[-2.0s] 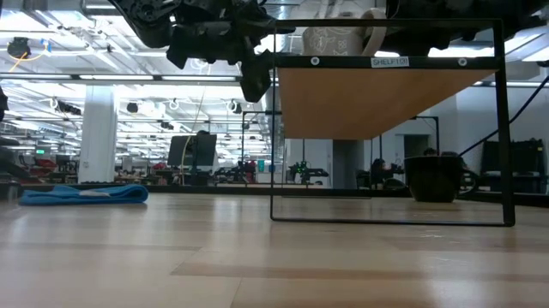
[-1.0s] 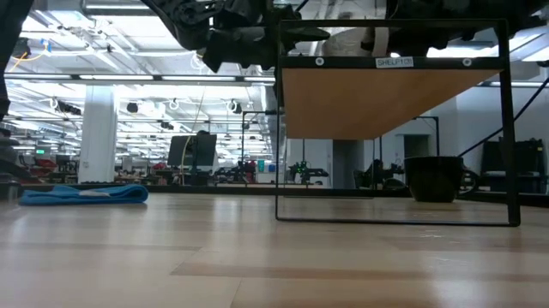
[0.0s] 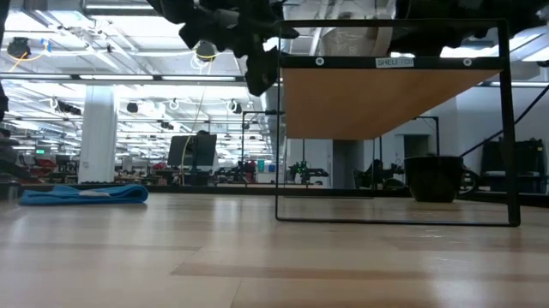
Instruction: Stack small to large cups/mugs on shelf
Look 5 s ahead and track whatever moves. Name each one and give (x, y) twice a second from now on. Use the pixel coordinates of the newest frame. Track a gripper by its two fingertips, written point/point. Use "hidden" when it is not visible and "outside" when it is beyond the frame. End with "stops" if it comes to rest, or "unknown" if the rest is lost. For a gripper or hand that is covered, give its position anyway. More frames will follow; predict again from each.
white patterned mug: (355, 43) (356, 42) (356, 43) (348, 44) (334, 44) (339, 44) (344, 44) stops
robot's left gripper: (298, 59)/(295, 38) (296, 64)/(293, 44) (294, 66)/(292, 46) (289, 71)/(286, 50) (282, 75)/(279, 54) (296, 72)/(294, 54) (308, 59)/(307, 42) (295, 47)/(291, 25) (261, 35)/(259, 17) (240, 58)/(240, 42) outside
robot's right gripper: (374, 52)/(374, 56) (394, 45)/(393, 49) (388, 36)/(387, 41) (367, 15)/(366, 21) (336, 23)/(335, 28) (363, 12)/(363, 17) (369, 15)/(368, 20) (371, 14)/(371, 18) outside outside (384, 25)/(384, 27)

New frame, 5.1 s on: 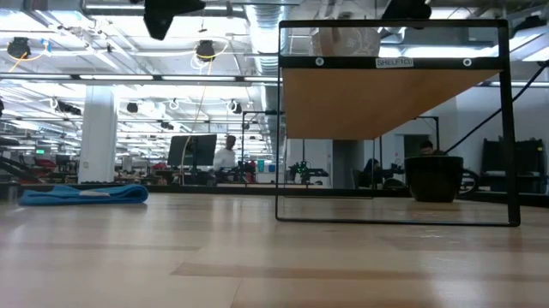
robot's left gripper: (206, 4)/outside (189, 20)/(185, 2) (187, 27)/(183, 10) (186, 28)/(182, 12) (185, 29)/(180, 12) (183, 33)/(178, 15) (182, 36)/(177, 19) (182, 36)/(177, 19) (176, 28)/(166, 11) (173, 25)/(160, 8) (173, 25)/(160, 8)
robot's right gripper: (382, 28)/(382, 30) (359, 34)/(360, 45) (351, 30)/(354, 46) (356, 41)/(360, 57) (356, 44)/(360, 56) (351, 69)/(356, 80) (357, 77)/(359, 80) (358, 78)/(359, 79) (357, 80)/(359, 81) (368, 65)/(370, 66) (378, 71)/(380, 72)

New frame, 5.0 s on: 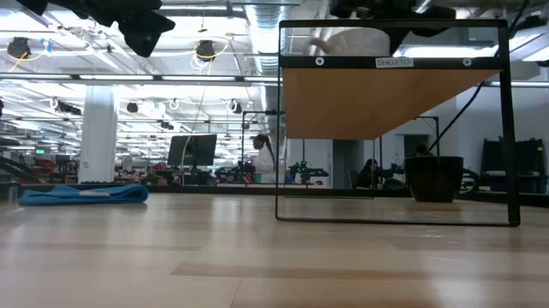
white patterned mug: (353, 50) (348, 57) (345, 62) stops
robot's left gripper: (173, 25)/(160, 8) (170, 25)/(156, 8) (169, 27)/(156, 10) (169, 27)/(156, 9) (167, 32)/(153, 15) (177, 39)/(170, 23) (181, 48)/(179, 33) (182, 54)/(183, 40) (189, 83)/(193, 71) (201, 81)/(204, 69) (201, 81)/(204, 69)
robot's right gripper: (378, 71)/(380, 72) (369, 82)/(373, 83) (364, 81)/(380, 84) (358, 59)/(383, 65) (361, 31)/(379, 41) (396, 54)/(409, 60) (453, 72)/(461, 77) (445, 106)/(452, 108) (455, 128)/(464, 127) (438, 127)/(449, 127) (447, 129)/(464, 130)

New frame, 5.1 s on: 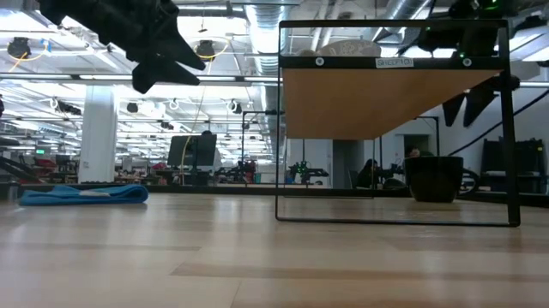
robot's left gripper: (200, 82)/(204, 70) (199, 84)/(202, 72) (199, 83)/(201, 70) (198, 83)/(201, 70) (198, 83)/(201, 70) (193, 90)/(196, 77) stops
robot's right gripper: (448, 131)/(466, 132) (423, 141)/(436, 143) (415, 154)/(422, 152) (415, 142)/(414, 139) (415, 146)/(414, 143) (416, 165)/(414, 161) (417, 167)/(416, 165) (426, 167)/(426, 167) (427, 163)/(427, 163) (420, 152)/(420, 151) (416, 152)/(415, 150)

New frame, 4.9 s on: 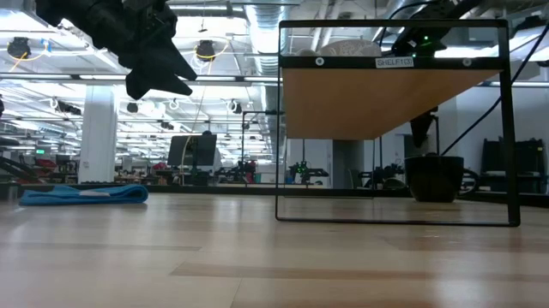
large black mug: (437, 179) (437, 179) (437, 179) (437, 179) (437, 179) (436, 179) (431, 179) (433, 175) (446, 170) (451, 152) (438, 96)
robot's left gripper: (191, 92)/(194, 81) (187, 98)/(190, 87) (187, 99)/(189, 88) (185, 100)/(188, 89) (183, 102)/(186, 92) stops
robot's right gripper: (417, 152)/(417, 150) (413, 152)/(413, 150) (409, 151)/(407, 149) (412, 152)/(405, 149) (419, 162)/(411, 158) (414, 169)/(408, 166) (417, 176)/(415, 175) (423, 166)/(422, 166) (442, 161)/(441, 161) (459, 150)/(459, 150) (462, 94)/(463, 95)

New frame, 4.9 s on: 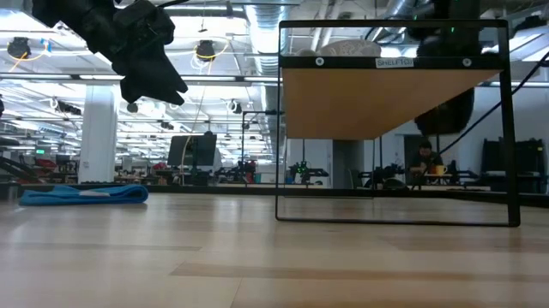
large black mug: (442, 108) (425, 49) (428, 38) (431, 27) (402, 30) (387, 31) (383, 33) (371, 36) stops
robot's left gripper: (183, 102)/(185, 93) (179, 103)/(177, 94) (170, 106)/(164, 96) (171, 105)/(165, 95) (170, 105)/(165, 95) (170, 106)/(164, 96) (167, 108)/(162, 98) (163, 112)/(157, 103) (159, 116)/(152, 107) stops
robot's right gripper: (458, 108)/(459, 108) (450, 52)/(451, 52) (454, 31)/(456, 32) (471, 20)/(473, 20) (447, 22)/(450, 22) (428, 33)/(431, 33) (420, 31)/(432, 33) (408, 24)/(421, 27) (417, 11)/(430, 14) (416, 11)/(430, 14) (412, 7)/(435, 13)

